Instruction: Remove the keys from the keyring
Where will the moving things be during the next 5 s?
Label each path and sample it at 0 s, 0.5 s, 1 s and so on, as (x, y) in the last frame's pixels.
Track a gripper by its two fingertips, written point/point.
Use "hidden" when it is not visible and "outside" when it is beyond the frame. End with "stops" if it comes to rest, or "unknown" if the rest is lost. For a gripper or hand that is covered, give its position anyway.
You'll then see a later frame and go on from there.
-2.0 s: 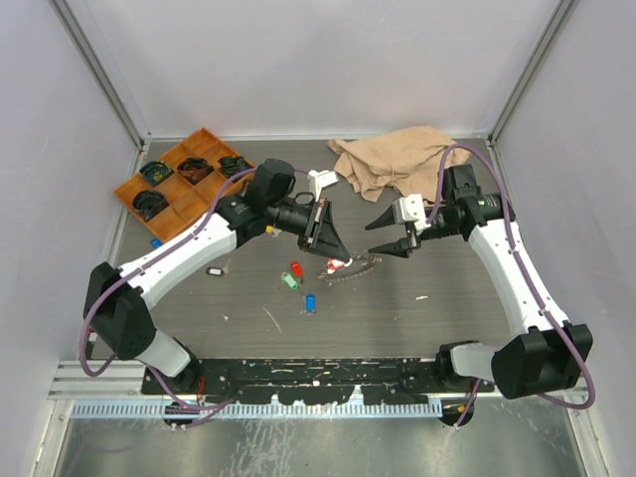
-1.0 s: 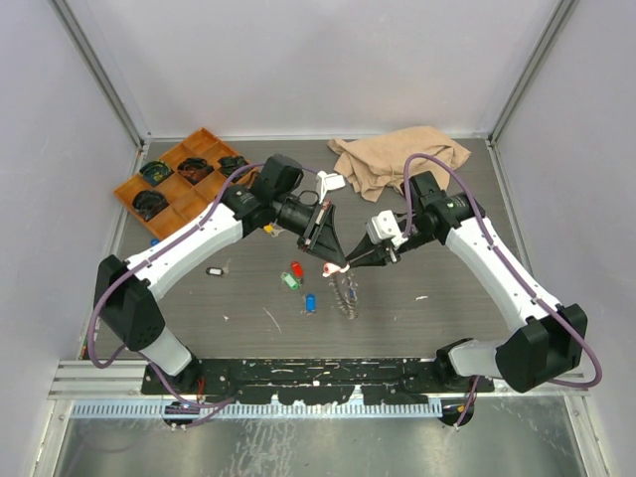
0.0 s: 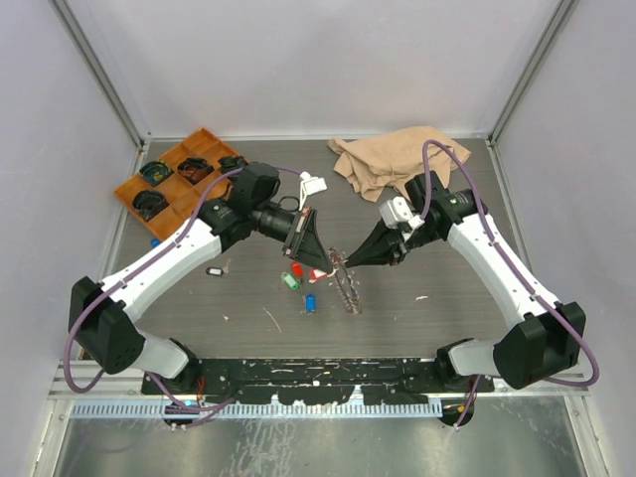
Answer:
large metal keyring with small loops: (344, 281) (336, 290) (337, 291) (335, 295) (333, 298) (324, 300) (331, 289) (334, 248) stops
key with red and white tag: (319, 273) (311, 281) (309, 285) (311, 286) (311, 288) (314, 290) (324, 278) (331, 242) (332, 234) (335, 232) (339, 232)
robot's left gripper: (332, 269)/(332, 270) (325, 277)/(325, 277) (322, 282)/(323, 282) (324, 281)/(324, 281) (323, 283)/(324, 283) (327, 287)/(327, 287) (333, 276)/(334, 275) (337, 233)/(337, 232) (333, 222)/(333, 221) (338, 224)/(338, 223) (342, 223)/(342, 222)
robot's right gripper: (346, 262)/(346, 262) (336, 273)/(336, 273) (336, 275)/(335, 275) (335, 280)/(334, 278) (343, 284)/(336, 270) (335, 284)/(329, 270) (345, 270)/(342, 255) (348, 258)/(348, 253) (341, 243)/(344, 232) (336, 232)/(339, 221) (334, 227)/(336, 221)

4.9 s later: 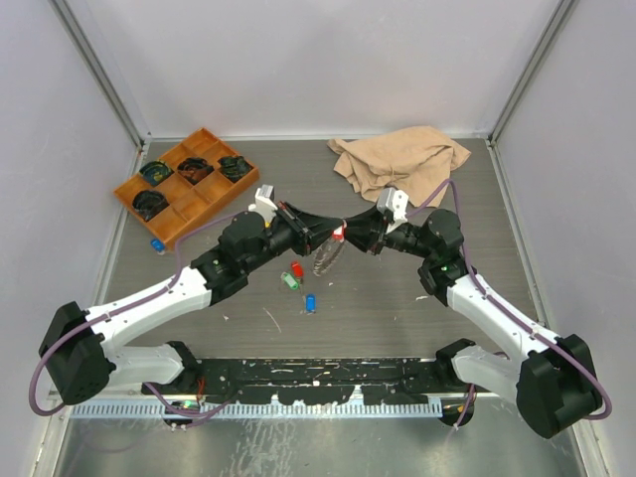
large metal keyring with small loops: (330, 250) (328, 246) (341, 261) (360, 269) (368, 264) (365, 263) (362, 262) (359, 263) (351, 263) (350, 265) (353, 269)
key with red and white tag: (339, 233) (338, 232) (342, 246) (355, 262) (362, 259) (359, 257) (359, 249) (358, 251) (354, 256) (351, 262) (347, 266)
robot's left gripper: (342, 223)/(342, 222) (340, 222)/(340, 221) (333, 234)/(332, 228) (320, 231)/(318, 225) (321, 252)/(331, 262) (339, 254)/(353, 264) (349, 242)/(364, 252) (349, 247)/(362, 254) (355, 246)/(358, 247) (354, 248)/(355, 249) (351, 253)/(352, 253)
robot's right gripper: (334, 227)/(336, 221) (336, 223)/(336, 223) (345, 239)/(345, 238) (362, 244)/(362, 244) (369, 241)/(369, 241) (366, 240)/(366, 240) (363, 240)/(363, 240) (362, 241)/(362, 241) (361, 242)/(361, 242) (360, 245)/(360, 245) (358, 249)/(358, 249)

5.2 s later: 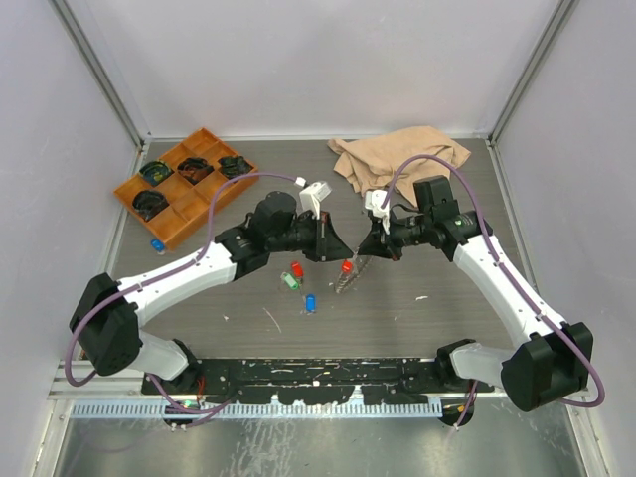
large metal keyring with small loops: (353, 270) (355, 278) (350, 283) (351, 288) (355, 293) (356, 296) stops
key with red and white tag: (346, 267) (343, 273) (338, 281) (337, 290) (343, 291) (350, 291) (349, 295) (350, 295) (351, 296) stops
robot's left gripper: (352, 254)/(352, 255) (345, 259)/(346, 259) (340, 271)/(341, 271) (340, 277)/(340, 277) (333, 290)/(337, 291) (325, 277)/(330, 284) (338, 283)/(345, 287) (347, 282)/(353, 284) (350, 286)/(356, 287) (349, 290)/(355, 291) (353, 291)/(353, 291)
robot's right gripper: (358, 250)/(358, 250) (357, 257)/(357, 257) (355, 269)/(355, 269) (355, 273)/(355, 273) (355, 276)/(355, 276) (357, 283)/(357, 283) stops

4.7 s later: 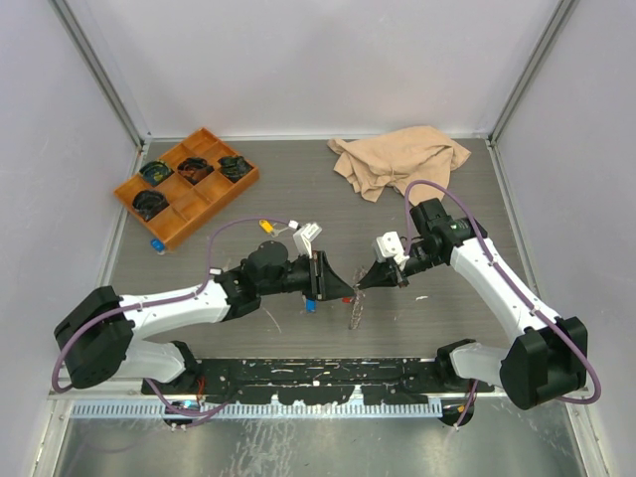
large metal keyring with small loops: (358, 298) (360, 298) (359, 304) (358, 309) (357, 315) (354, 316) (354, 314) (353, 311) (355, 293) (362, 273) (369, 253)
key with red and white tag: (348, 298) (350, 303) (347, 304) (344, 304) (342, 305) (340, 302) (339, 301) (338, 297) (351, 284) hidden hidden
robot's left gripper: (350, 291)/(354, 292) (353, 291)/(353, 291) (350, 290)/(351, 290) (349, 295)/(350, 295) (349, 295)/(350, 295) (350, 293)/(350, 293) (349, 292)/(350, 292) (347, 289)/(348, 289) (343, 282)/(343, 282) (339, 283)/(340, 283) (281, 256)/(282, 256)
robot's right gripper: (358, 285)/(358, 285) (358, 285)/(358, 285) (358, 286)/(357, 284) (358, 287)/(356, 281) (356, 295)/(352, 285) (355, 295)/(352, 286) (354, 292)/(352, 289) (353, 288)/(353, 288) (355, 273)/(355, 273) (354, 260)/(354, 260) (372, 238)/(372, 238)

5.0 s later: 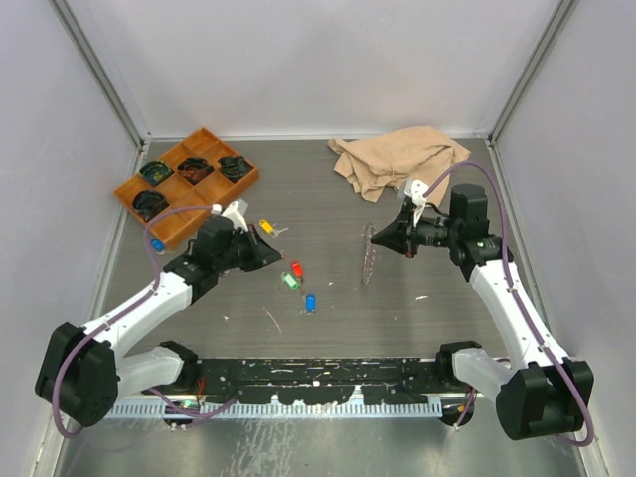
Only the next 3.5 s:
large metal keyring with small loops: (369, 253) (362, 246) (348, 232) (315, 205) (296, 184) (283, 182) stops
robot's left gripper: (280, 256)/(281, 256) (250, 260)/(266, 253) (230, 254)/(252, 252) (227, 259)/(250, 255) (222, 256)/(247, 253) (228, 243)/(250, 241) (215, 191)/(239, 195) (189, 185)/(212, 200)
robot's right gripper: (372, 238)/(372, 238) (375, 233)/(375, 233) (358, 205)/(358, 205) (321, 179)/(321, 179) (298, 157)/(302, 156) (300, 154)/(316, 144) (384, 122)/(422, 94) (404, 115)/(446, 97)

